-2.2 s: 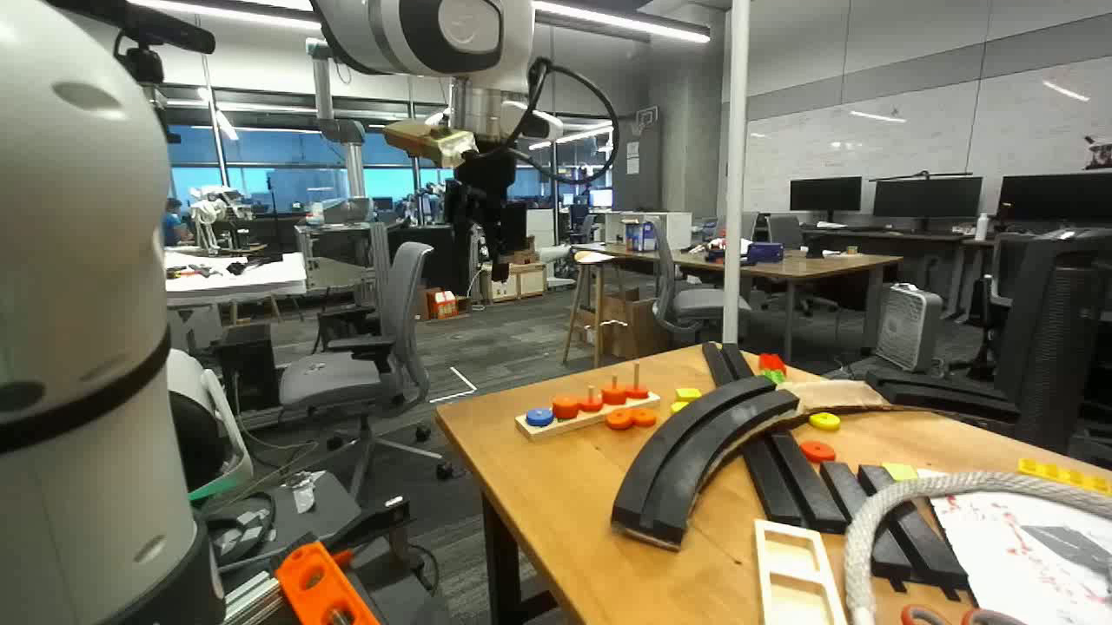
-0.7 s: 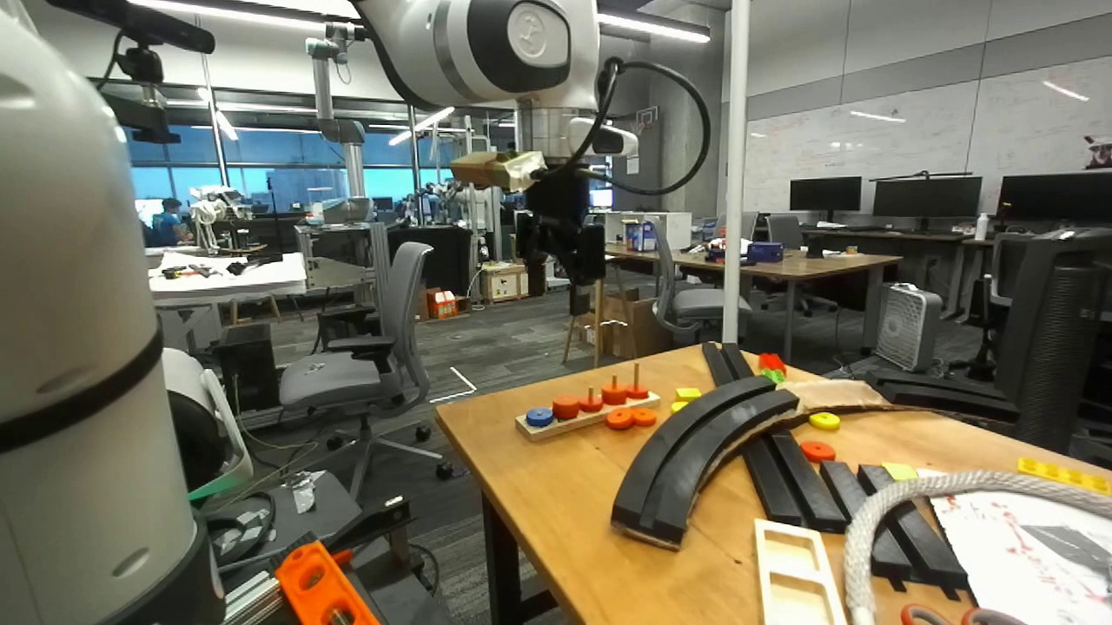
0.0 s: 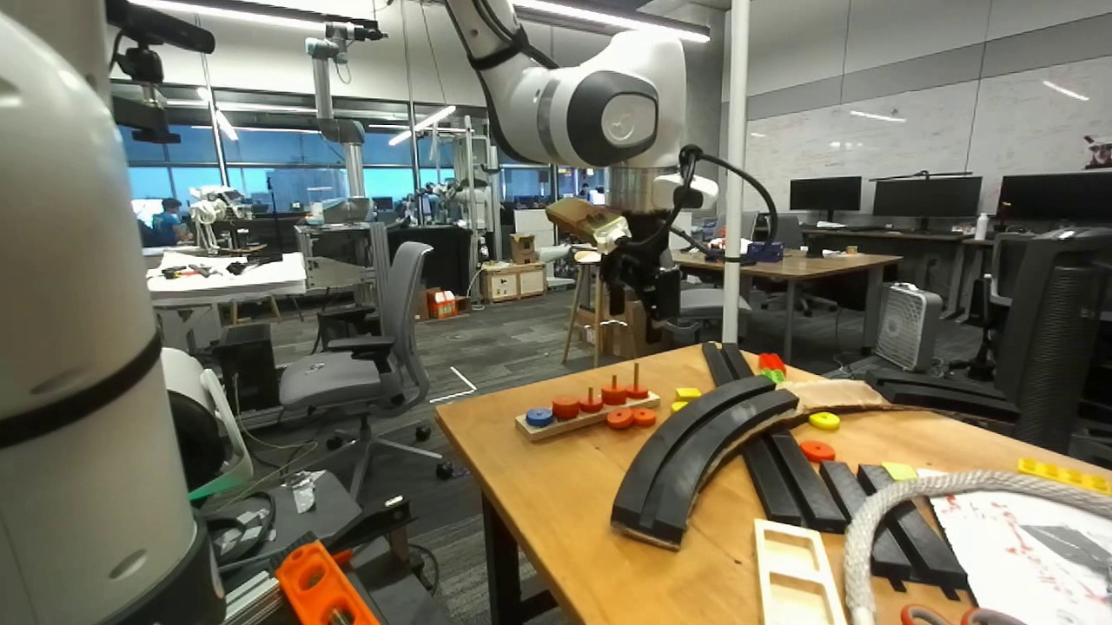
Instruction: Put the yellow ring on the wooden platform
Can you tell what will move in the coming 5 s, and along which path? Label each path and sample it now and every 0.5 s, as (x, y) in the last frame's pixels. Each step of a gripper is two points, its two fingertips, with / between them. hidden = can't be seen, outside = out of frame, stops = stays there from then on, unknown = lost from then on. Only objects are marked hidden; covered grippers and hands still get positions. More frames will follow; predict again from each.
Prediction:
gripper: (652, 341)/(618, 316) (672, 364)/(640, 337) (683, 391)/(651, 363) (688, 410)/(656, 381) (692, 415)/(661, 386) (697, 414)/(665, 385) (682, 413)/(653, 381) (682, 413)/(654, 381) (685, 417)/(657, 385) (685, 418)/(657, 385) (690, 423)/(665, 391)

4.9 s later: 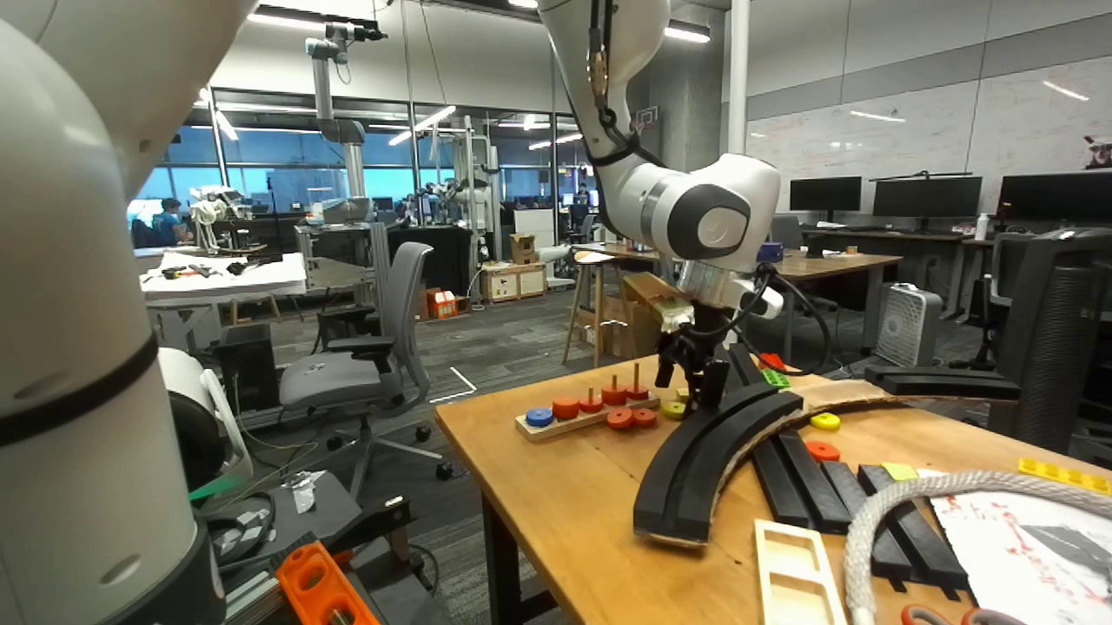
yellow ring: (674, 410) (674, 410) (675, 412) (675, 415) (666, 404) (649, 375) (638, 358) stops
gripper: (688, 421)/(662, 389) (693, 427)/(669, 396) (691, 429)/(673, 408) (688, 425)/(676, 412) (677, 413)/(665, 400) (661, 383)/(649, 373) (649, 362)/(636, 352) stops

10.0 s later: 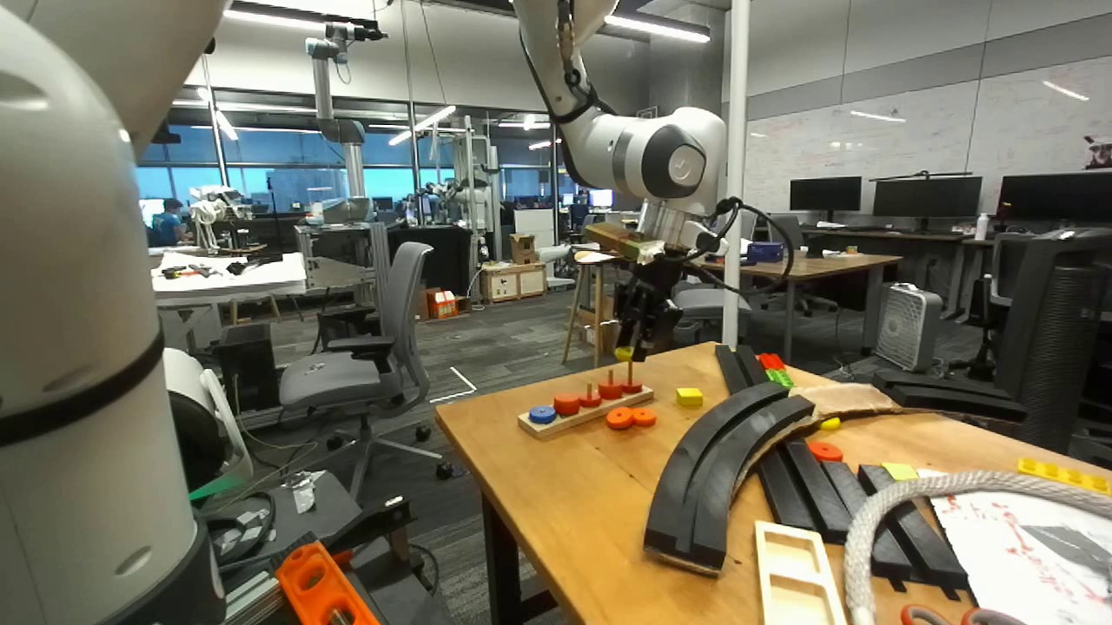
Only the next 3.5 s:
yellow ring: (624, 354) (627, 355) (629, 359) (630, 371) (631, 380) stops
gripper: (639, 361)/(624, 351) (642, 362)/(627, 352) (642, 367)/(627, 357) (649, 382)/(620, 361) (665, 366)/(636, 344) (684, 313)/(662, 291) (665, 310)/(655, 277) (614, 294)/(589, 262)

